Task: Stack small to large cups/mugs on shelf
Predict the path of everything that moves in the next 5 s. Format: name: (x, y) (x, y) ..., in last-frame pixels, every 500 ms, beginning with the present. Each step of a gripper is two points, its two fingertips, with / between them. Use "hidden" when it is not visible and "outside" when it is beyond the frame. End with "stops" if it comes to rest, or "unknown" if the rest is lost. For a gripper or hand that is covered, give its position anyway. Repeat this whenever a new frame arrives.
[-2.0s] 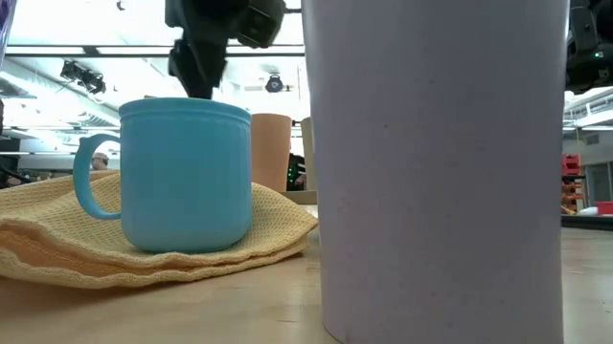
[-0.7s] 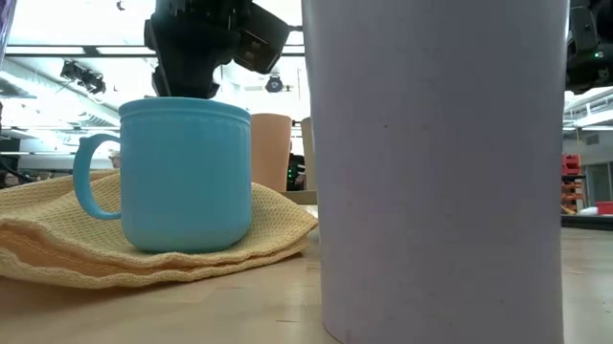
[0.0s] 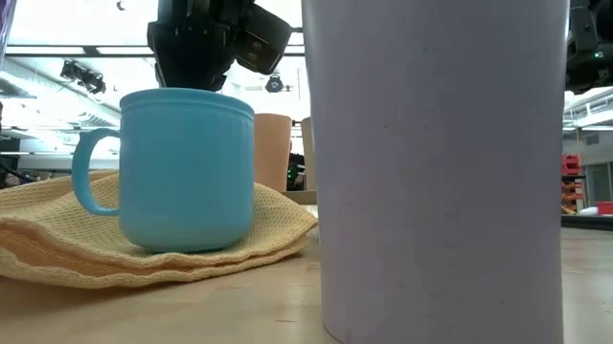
blue mug: (178, 170) (220, 100) (275, 70) (330, 41) (340, 35) (328, 53) (330, 88) (344, 107) (353, 119) (357, 128) (360, 126)
robot's left gripper: (186, 137)/(187, 137) (226, 85)/(226, 85) (297, 65)/(298, 64) (323, 54)/(323, 53) (317, 23)/(318, 22) (308, 44)/(308, 43) (311, 81)/(312, 80) (322, 89)/(323, 88) (322, 100)/(323, 100) (334, 103)/(335, 103) (335, 103)/(335, 102)

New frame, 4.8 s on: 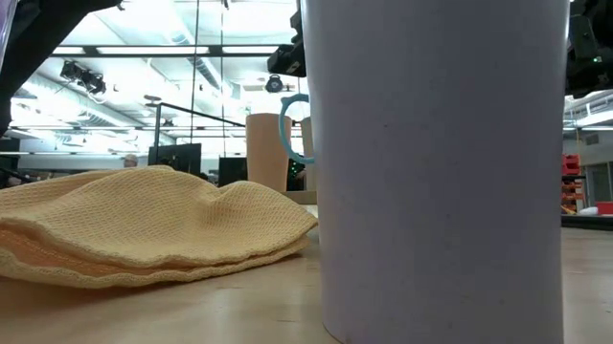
robot's left gripper: (334, 103)/(335, 102) (337, 102)/(338, 102) (339, 106)/(340, 105) (339, 113)/(340, 112) (340, 115)/(344, 113) (343, 117)/(347, 114) (342, 118)/(352, 111) (342, 121)/(354, 114) (349, 119)/(368, 106) (345, 76)/(366, 54) outside

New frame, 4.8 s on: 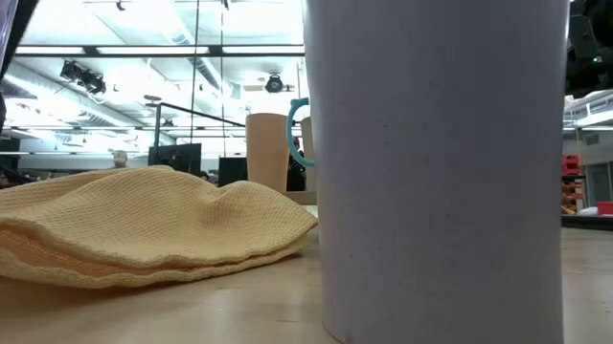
tall lavender cup: (438, 139) (438, 139) (438, 139) (438, 139) (438, 139) (438, 139) (438, 139) (438, 139) (438, 139) (465, 119) (458, 23)
robot's left gripper: outside outside outside outside outside outside outside outside (349, 34)/outside (350, 24)/(353, 21) outside

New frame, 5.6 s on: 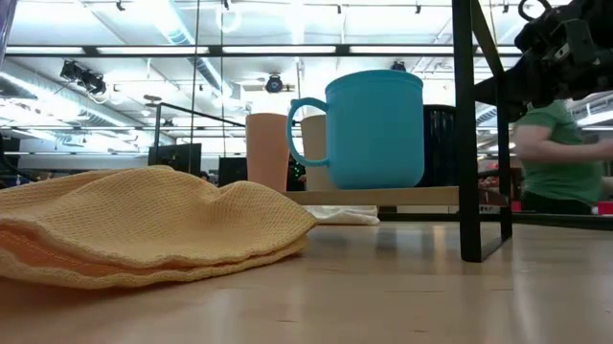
tall lavender cup: hidden (310, 0) (279, 41) (278, 79) (282, 92) (284, 118) (285, 120) (287, 123) (289, 127) stops
robot's left gripper: outside outside (266, 26)/(266, 26) (266, 65)/(266, 65) (264, 76)/(264, 76) (268, 98)/(268, 98) (270, 98)/(270, 98) (271, 99)/(271, 99) (272, 105)/(273, 105) stops

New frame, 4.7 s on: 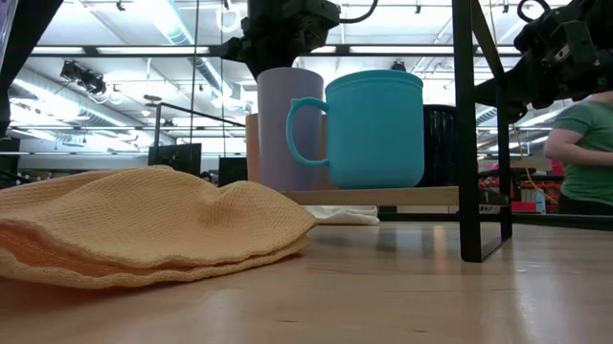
robot's left gripper: (271, 105)/(274, 104) (268, 105)/(275, 103) (265, 104)/(277, 100) (283, 75)/(298, 64) outside outside outside outside outside outside outside

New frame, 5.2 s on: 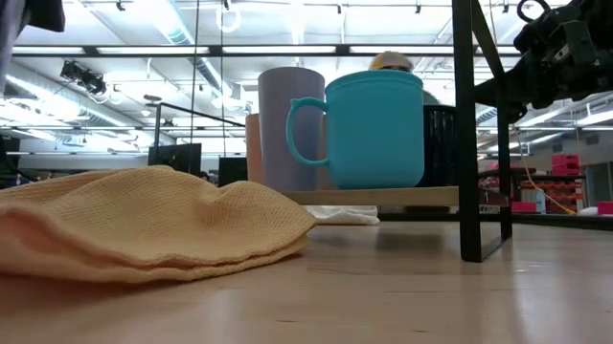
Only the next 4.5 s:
translucent purple tumbler: (0, 84) hidden hidden hidden (227, 25) (225, 37) (205, 65) (181, 103) (210, 113) (214, 123)
yellow cloth: (133, 226) (129, 233) stops
robot's left gripper: outside outside outside outside (210, 8)/(210, 7) (212, 18)/(212, 17) (198, 51)/(198, 50) (179, 86)/(179, 85) (205, 97)/(206, 96) (207, 107)/(207, 107)

